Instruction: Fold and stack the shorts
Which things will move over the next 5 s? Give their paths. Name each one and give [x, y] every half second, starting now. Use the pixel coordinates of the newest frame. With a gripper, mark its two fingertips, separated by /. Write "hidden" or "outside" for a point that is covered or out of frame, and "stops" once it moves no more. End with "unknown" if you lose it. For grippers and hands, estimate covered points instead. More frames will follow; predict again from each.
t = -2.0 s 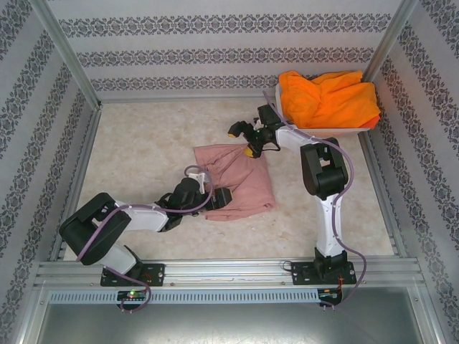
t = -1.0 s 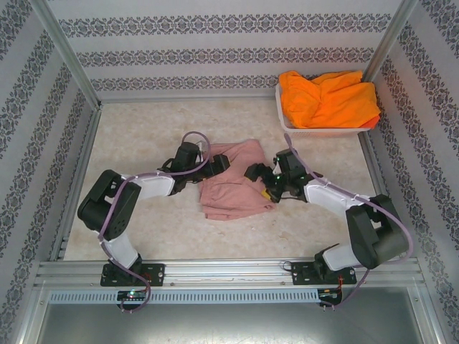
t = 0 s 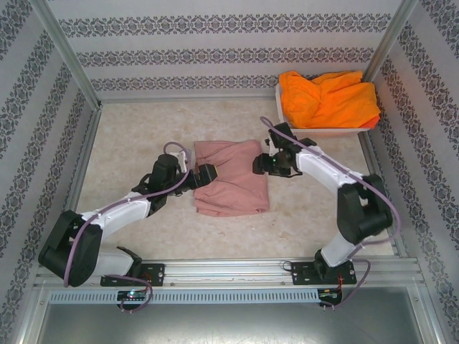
pink shorts: [231, 178] [231, 178] [247, 178] [277, 178] [307, 179] [336, 180] stops
orange drawstring shorts: [328, 100] [328, 100] [328, 100] [328, 100] [328, 100] [328, 100] [327, 100] [327, 100] [323, 96] [269, 82] [202, 106]
robot's left gripper: [200, 177]/[216, 171] [195, 181]/[212, 176] [194, 183]/[211, 177] [192, 182]/[208, 176] [189, 181]/[204, 174] [188, 177]/[202, 171] [185, 169]/[198, 165] [183, 174]/[196, 170] [182, 177]/[196, 172] [181, 177]/[194, 172] [167, 157]/[180, 154]
robot's right gripper: [257, 170]/[272, 172] [258, 172]/[264, 173] [279, 173]/[279, 173] [336, 172]/[337, 172] [369, 168]/[369, 168] [329, 131]/[355, 132] [300, 105]/[316, 110] [305, 112]/[306, 112] [317, 71]/[318, 71] [295, 40]/[295, 40] [217, 42]/[218, 42]

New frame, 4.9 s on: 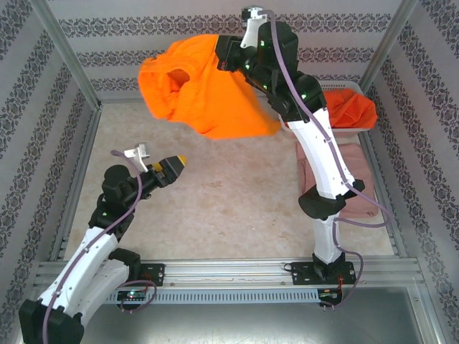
orange drawstring shorts: [204, 90] [191, 169] [189, 184] [189, 184] [188, 184] [187, 182] [186, 180] [185, 178] [127, 158] [113, 135] [154, 144]
robot's left gripper: [171, 161]/[184, 158] [155, 157]/[168, 155] [134, 163]/[154, 150] [136, 167]/[149, 155] [145, 162]/[152, 157] [146, 146]/[146, 146] [147, 149]/[148, 149] [145, 148]/[145, 148] [88, 94]/[88, 94] [96, 25]/[96, 25] [233, 102]/[233, 102]
robot's right gripper: [221, 39]/[222, 39] [239, 118]/[262, 119] [214, 170]/[237, 156] [204, 188]/[223, 168] [216, 179]/[236, 157] [179, 205]/[190, 182] [164, 222]/[169, 200] [172, 203]/[173, 202] [102, 173]/[102, 172] [143, 151]/[144, 150] [247, 189]/[248, 189]

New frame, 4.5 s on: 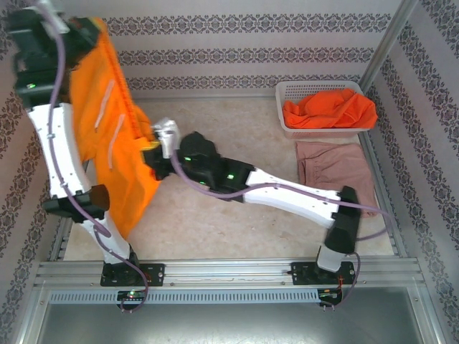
orange drawstring shorts: [113, 135] [154, 144] [195, 153] [218, 160] [216, 161] [213, 162] [203, 163] [200, 163] [202, 168] [204, 172] [206, 172]
robot's left gripper: [93, 25]/[93, 25] [232, 101]/[232, 101] [256, 113]/[259, 113] [235, 63]/[257, 62] [200, 128]/[221, 125] [179, 154]/[199, 148] [149, 149]/[167, 138] [155, 169]/[169, 155] [158, 197]/[172, 182] [159, 196]/[174, 181] [157, 184]/[172, 170]
robot's right gripper: [141, 151]/[141, 150] [246, 189]/[246, 189] [270, 206]/[275, 209] [276, 187]/[294, 193] [235, 192]/[255, 191] [208, 213]/[226, 215] [142, 200]/[158, 208] [203, 139]/[216, 150] [237, 163]/[251, 174] [238, 185]/[253, 197] [239, 166]/[255, 178]

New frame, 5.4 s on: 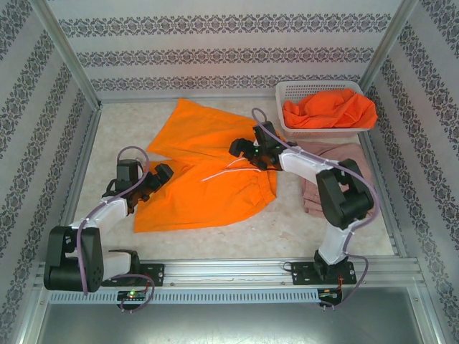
orange drawstring shorts: [206, 172] [202, 163] [201, 159] [201, 159] [201, 159] [202, 158] [202, 158] [187, 157] [171, 174] [178, 175] [181, 177]
robot's left gripper: [155, 186]/[170, 172] [152, 182]/[166, 167] [133, 181]/[149, 164] [132, 222]/[142, 206] [138, 219]/[143, 210] [138, 200]/[138, 200] [138, 197]/[138, 197] [97, 157]/[98, 157] [100, 113]/[100, 113] [140, 118]/[145, 114] [131, 115]/[153, 101]
robot's right gripper: [234, 150]/[252, 160] [224, 145]/[243, 152] [221, 134]/[241, 139] [235, 143]/[256, 130] [249, 179]/[262, 158] [263, 196]/[264, 178] [261, 184]/[261, 182] [243, 187]/[243, 187] [243, 198]/[243, 198] [250, 202]/[251, 200] [236, 198]/[251, 186]

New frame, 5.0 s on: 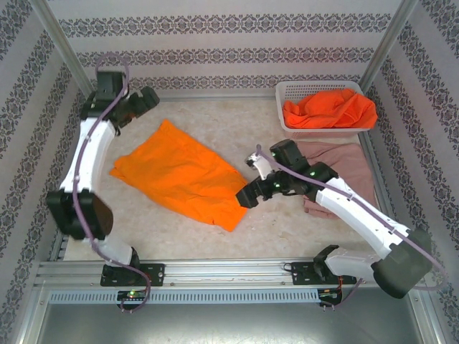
orange drawstring shorts: [181, 177] [186, 175] [186, 175] [183, 176] [183, 176] [180, 176] [178, 176] [181, 177] [203, 179] [239, 172] [230, 175]
robot's left gripper: [131, 114]/[153, 100] [152, 174]/[169, 159] [147, 198]/[164, 182] [183, 157]/[192, 152] [245, 171]/[247, 170] [238, 180]/[239, 180] [234, 179]/[235, 178] [234, 178]/[235, 178] [202, 151]/[214, 145] [183, 172]/[199, 165] [178, 185]/[194, 178]
robot's right gripper: [237, 198]/[253, 186] [209, 221]/[226, 216] [223, 191]/[241, 185] [246, 171]/[265, 169] [262, 171]/[279, 178] [242, 177]/[258, 183] [237, 174]/[249, 179] [242, 176]/[243, 176] [268, 169]/[268, 169] [289, 138]/[289, 138] [245, 136]/[245, 136]

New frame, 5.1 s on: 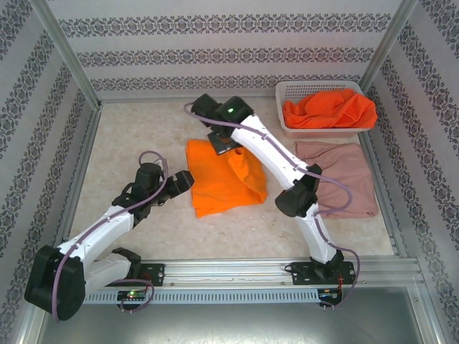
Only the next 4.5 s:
orange drawstring shorts: [226, 176] [221, 178] [217, 180] [212, 181] [212, 181] [212, 181] [222, 181] [269, 178] [309, 175] [330, 168]
robot's left gripper: [175, 186]/[191, 178] [161, 179]/[178, 168] [189, 167]/[203, 156] [200, 165]/[212, 153] [198, 181]/[212, 168] [198, 180]/[212, 169] [198, 180]/[212, 168] [192, 171]/[206, 161] stops
robot's right gripper: [231, 144]/[232, 143] [198, 156]/[216, 158] [225, 161]/[240, 170] [212, 186]/[228, 193] [242, 174]/[258, 181] [241, 183]/[251, 188] [246, 183]/[246, 183] [299, 166]/[300, 166] [332, 153]/[332, 153] [346, 139]/[346, 139]

